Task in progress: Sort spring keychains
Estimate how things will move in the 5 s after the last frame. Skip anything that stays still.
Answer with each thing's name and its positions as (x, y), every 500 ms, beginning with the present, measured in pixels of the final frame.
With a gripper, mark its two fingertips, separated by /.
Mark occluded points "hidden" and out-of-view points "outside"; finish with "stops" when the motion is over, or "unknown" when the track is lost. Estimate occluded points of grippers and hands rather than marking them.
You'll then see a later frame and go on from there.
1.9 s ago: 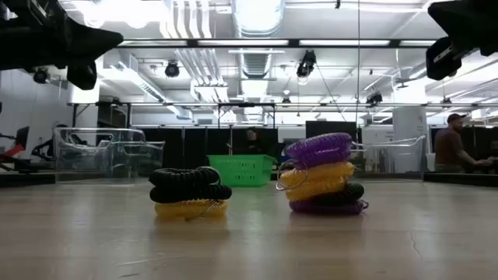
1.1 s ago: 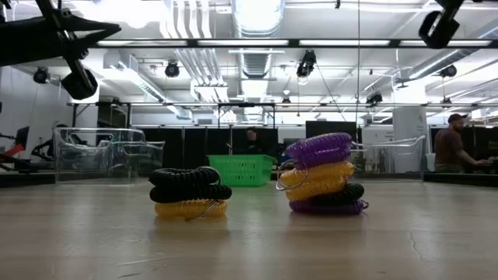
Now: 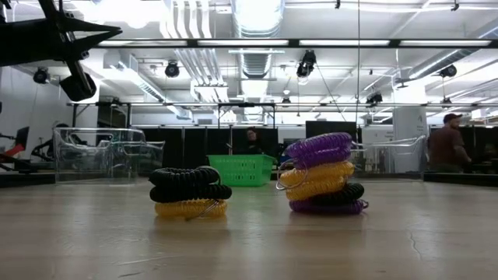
purple spring keychain: (318, 144) (318, 144) (318, 144) (318, 144) (318, 144) (318, 144) (318, 144) (318, 145) (314, 147) (311, 134) (306, 110)
purple spring keychain: (321, 157) (321, 157) (321, 157) (321, 157) (321, 157) (321, 157) (321, 157) (321, 157) (316, 159) (313, 162) (280, 182)
yellow spring keychain: (317, 173) (317, 173) (317, 173) (317, 173) (317, 173) (317, 173) (317, 173) (317, 173) (315, 175) (313, 177) (300, 187)
robot's right gripper: outside (322, 7)/(322, 9) (321, 19)/(299, 48) (342, 84)/(315, 99) (350, 113)/(322, 124) (343, 128)/(320, 134) (337, 136)/(318, 139) (339, 146)/(324, 148) (331, 146)/(330, 146) (322, 117)/(322, 117) (309, 78)/(309, 78)

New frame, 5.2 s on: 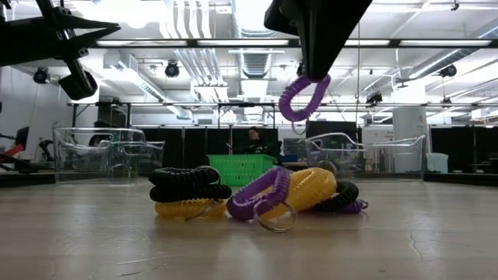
purple spring keychain: (304, 97) (300, 81) (317, 79) (333, 93) (341, 117) (349, 141) (355, 163) (355, 175) stops
robot's left gripper: (118, 29)/(118, 29) (118, 29)/(118, 29) (118, 30)/(118, 30) (118, 30)/(118, 30) (119, 31)/(119, 31) (119, 32)/(119, 32) (119, 32)/(119, 32) (119, 32)/(119, 32) (119, 32)/(119, 32) (119, 36)/(119, 36) (120, 40)/(120, 40)
robot's right gripper: (315, 81)/(314, 81) (305, 68)/(305, 69) (318, 68)/(318, 68) (340, 87)/(340, 87) (344, 121)/(344, 120) (350, 142)/(350, 142) (352, 150)/(352, 150) (352, 144)/(357, 144) (341, 110)/(344, 112) (326, 91)/(327, 95) (287, 45)/(286, 53)

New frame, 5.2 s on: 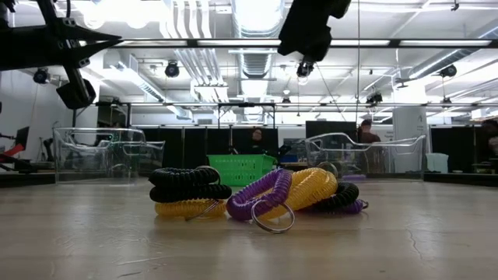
purple spring keychain: (259, 194) (259, 194) (259, 194) (260, 195) (261, 196) (262, 199) (276, 183) (287, 159) (288, 128) (294, 108) (312, 107)
yellow spring keychain: (292, 194) (292, 194) (292, 194) (292, 194) (293, 194) (294, 194) (309, 194) (320, 194) stops
yellow spring keychain: (309, 191) (309, 191) (309, 191) (309, 191) (310, 191) (311, 191) (331, 191) (345, 191) stops
black spring keychain: (328, 197) (328, 197) (328, 197) (328, 197) (330, 196) (330, 196) (353, 196) (370, 196) stops
purple spring keychain: (327, 206) (327, 206) (327, 206) (327, 206) (327, 206) (328, 206) (352, 206) (370, 206) stops
robot's right gripper: (279, 41)/(278, 51) (253, 46)/(252, 66) (254, 93)/(253, 119) (258, 165)/(257, 176) (260, 175)/(257, 180) (260, 182)/(257, 185) (289, 202)/(287, 201) (283, 173)/(283, 173) (290, 142)/(290, 142) (295, 116)/(295, 116) (316, 112)/(316, 112)

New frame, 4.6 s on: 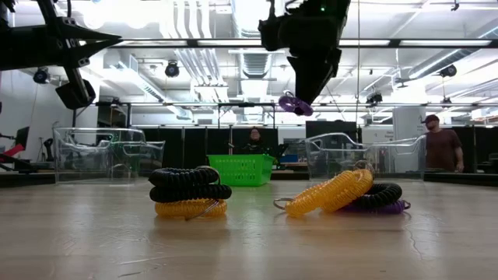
purple spring keychain: (296, 105) (317, 107) (342, 118) (356, 137) (364, 162) (366, 170) (367, 173) stops
robot's left gripper: (120, 43)/(120, 43) (120, 42)/(120, 42) (120, 42)/(120, 42) (120, 41)/(120, 41) (120, 36)/(120, 36) (127, 23)/(124, 3) (154, 6)/outside (177, 39)/(170, 4) (177, 72)/(151, 44) (201, 106)/(165, 93) (183, 151)/(136, 150)
robot's right gripper: (298, 114)/(298, 114) (320, 113)/(320, 113) (345, 119)/(345, 119) (359, 139)/(360, 139) (363, 156)/(368, 156) (339, 136)/(351, 137) (319, 77)/(329, 87) (302, 18)/(310, 38) outside/(309, 11) outside/(311, 6) outside/(311, 5)

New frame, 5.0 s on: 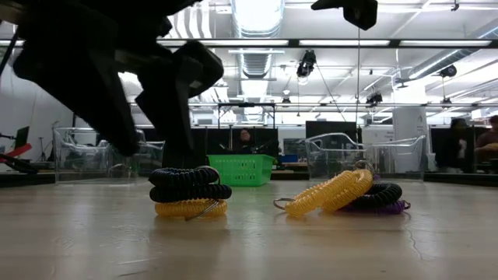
black spring keychain: (184, 177) (184, 177) (183, 177) (182, 177) (182, 175) (187, 166) (205, 139) (223, 116) (227, 117) (231, 117) (237, 130)
robot's left gripper: (183, 151)/(136, 150) (183, 173)/(138, 178) (182, 182)/(142, 190) (176, 174)/(160, 177) (178, 177)/(163, 180) (176, 165)/(176, 165) (189, 134)/(189, 134) (227, 88)/(227, 88) (237, 91)/(237, 91) (233, 111)/(233, 111) (237, 131)/(237, 131)

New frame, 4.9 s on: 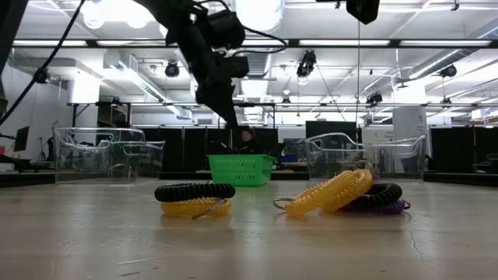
robot's left gripper: (237, 125)/(237, 125) (238, 150)/(238, 150) (234, 150)/(238, 149) (241, 103)/(240, 95) (224, 77)/(219, 59) (212, 95)/(207, 77) (195, 160)/(191, 149) (189, 188)/(185, 181) (194, 185)/(192, 176) (195, 201)/(193, 194) (196, 201)/(196, 197)

